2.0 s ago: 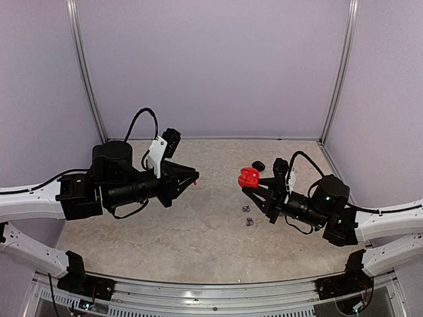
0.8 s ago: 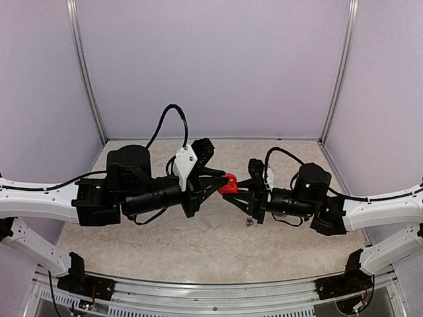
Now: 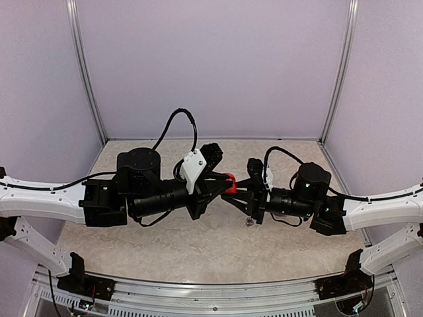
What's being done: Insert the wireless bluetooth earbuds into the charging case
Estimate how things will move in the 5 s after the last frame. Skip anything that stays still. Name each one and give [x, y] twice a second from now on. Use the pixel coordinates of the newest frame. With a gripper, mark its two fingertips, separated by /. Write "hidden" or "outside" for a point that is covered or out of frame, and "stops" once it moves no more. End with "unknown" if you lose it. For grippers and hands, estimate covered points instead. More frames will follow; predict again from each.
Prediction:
red earbud: [229, 188] [228, 187] [227, 187] hidden hidden hidden hidden hidden hidden hidden [220, 199]
red charging case: [227, 184] [226, 185] [225, 186] [225, 187] [225, 188] [225, 187] [224, 189] [224, 191] [224, 191] [224, 192] [223, 195]
robot's left gripper: [228, 179]/[231, 183] [227, 178]/[230, 182] [226, 180]/[229, 184] [228, 185]/[230, 189] [228, 184]/[233, 195] [222, 171]/[231, 189] [216, 167]/[226, 184] [218, 175]/[229, 194] [218, 175]/[229, 192] [214, 170]/[226, 193] [203, 169]/[217, 204]
robot's right gripper: [222, 196]/[224, 189] [221, 197]/[224, 190] [221, 197]/[223, 191] [221, 199]/[223, 192] [221, 200]/[223, 193] [221, 199]/[223, 192] [221, 201]/[223, 194] [221, 204]/[222, 197] [221, 204]/[222, 197] [221, 204]/[222, 197] [222, 207]/[223, 199]

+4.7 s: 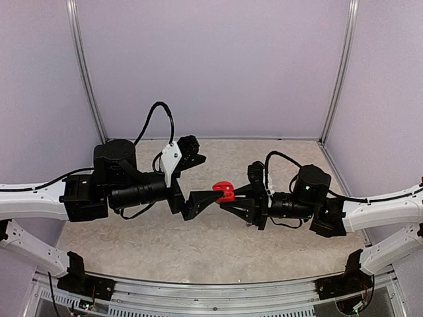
red charging case: [223, 192] [223, 197] [222, 201] [222, 206] [224, 198] [244, 167] [246, 173] [248, 174] [250, 173] [253, 177] [259, 176]
robot's left gripper: [205, 160]/[222, 193] [209, 175]/[219, 213] [219, 189]/[223, 229] [221, 198]/[222, 239] [218, 194]/[222, 239] [185, 156]/[207, 180] [169, 156]/[194, 162] [163, 164]/[189, 166] [159, 166]/[185, 169] [159, 166]/[186, 169] [169, 169]/[195, 177]
robot's right gripper: [221, 205]/[222, 198] [222, 212]/[222, 204] [221, 213]/[221, 205] [220, 215]/[220, 207] [221, 211]/[221, 203] [242, 174]/[244, 170] [245, 178]/[248, 177] [247, 179]/[250, 178] [247, 176]/[252, 175] [255, 169]/[265, 166] [270, 195]/[286, 188]

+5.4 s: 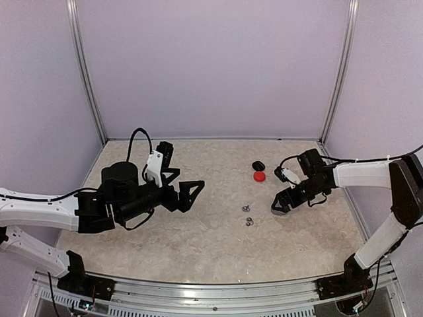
purple charging case: [280, 208] [275, 211] [270, 214] [264, 203] [240, 199] [226, 198] [224, 198] [224, 198] [222, 190] [213, 184] [217, 183]
robot's left gripper: [179, 171]/[203, 183] [183, 172]/[206, 186] [183, 172]/[206, 186] [177, 166]/[199, 173] [194, 172]/[207, 178] [211, 186]/[222, 192] [218, 190]/[224, 194] [219, 191]/[224, 194] [215, 186]/[219, 190] [205, 178]/[207, 185] [209, 177]/[211, 186]
robot's right gripper: [273, 207]/[288, 199] [270, 216]/[280, 208] [268, 222]/[276, 212] [266, 216]/[272, 206] [241, 205]/[245, 188] [229, 208]/[232, 189] [226, 208]/[229, 189] [226, 206]/[229, 187] [229, 203]/[243, 166] [233, 211]/[244, 175] [225, 216]/[225, 185]

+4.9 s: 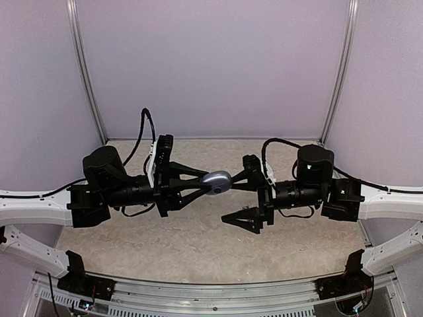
purple charging case: [217, 183] [220, 186] [223, 191] [225, 192] [226, 192] [226, 189] [226, 186] [227, 187] [226, 187] [230, 185] [250, 174]
robot's left gripper: [208, 176]/[210, 185] [212, 179]/[214, 189] [215, 184]/[216, 193] [217, 185]/[218, 194] [218, 186]/[219, 195] [218, 184]/[219, 193] [218, 179]/[219, 189] [217, 173]/[220, 193] [215, 171]/[219, 188] [209, 161]/[215, 177] [198, 153]/[209, 163]
robot's right gripper: [223, 218]/[225, 184] [227, 210]/[225, 190] [227, 208]/[225, 192] [226, 204]/[225, 194] [226, 204]/[225, 193] [227, 203]/[225, 190] [227, 199]/[225, 186] [227, 199]/[226, 188] [228, 199]/[227, 188] [228, 202]/[228, 192] [252, 185]/[253, 178]

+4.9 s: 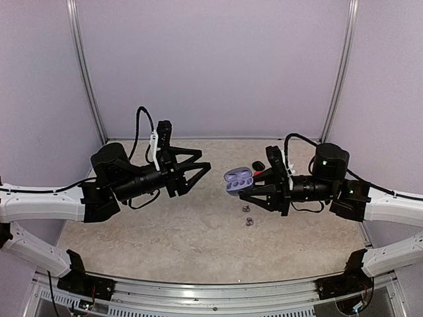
purple charging case: [239, 182] [266, 167] [281, 163] [281, 162] [279, 164] [274, 166] [271, 168] stops
purple earbud: [246, 209] hidden hidden hidden hidden hidden hidden hidden [208, 247] stops
robot's left gripper: [200, 153]/[209, 165] [224, 185]/[234, 194] [239, 202]/[247, 210] [247, 204]/[254, 211] [230, 216]/[233, 219] [202, 235]/[205, 239] [210, 243]/[213, 248] [203, 231]/[210, 243] [198, 235]/[206, 243] [201, 243]/[209, 250] [203, 242]/[208, 248]
robot's right gripper: [241, 194]/[241, 185] [274, 172]/[276, 167] [279, 172]/[282, 167] [279, 172]/[282, 168] [277, 174]/[280, 169] [272, 177]/[274, 172] [271, 178]/[273, 173] stops

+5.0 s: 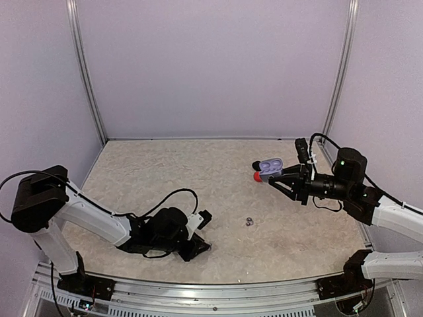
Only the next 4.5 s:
purple charging case: [270, 170] [269, 172] [268, 178] [257, 193] [246, 204] [239, 207] stops
purple earbud: [208, 247] [209, 245] [210, 235] [219, 218] [226, 213] [230, 214] [231, 213] [233, 212] stops
robot's left gripper: [203, 242]/[208, 247] [206, 244]/[209, 248] [206, 233]/[209, 237] [215, 201]/[216, 206] [220, 211]/[220, 216] [226, 211]/[227, 216] [229, 210]/[230, 216] [230, 208]/[231, 216] [229, 205]/[232, 220] [226, 192]/[231, 214]
robot's right gripper: [270, 180]/[272, 175] [270, 182]/[272, 177] [270, 189]/[271, 183] [262, 207]/[260, 199] [244, 222]/[241, 212] [242, 222]/[238, 212] stops

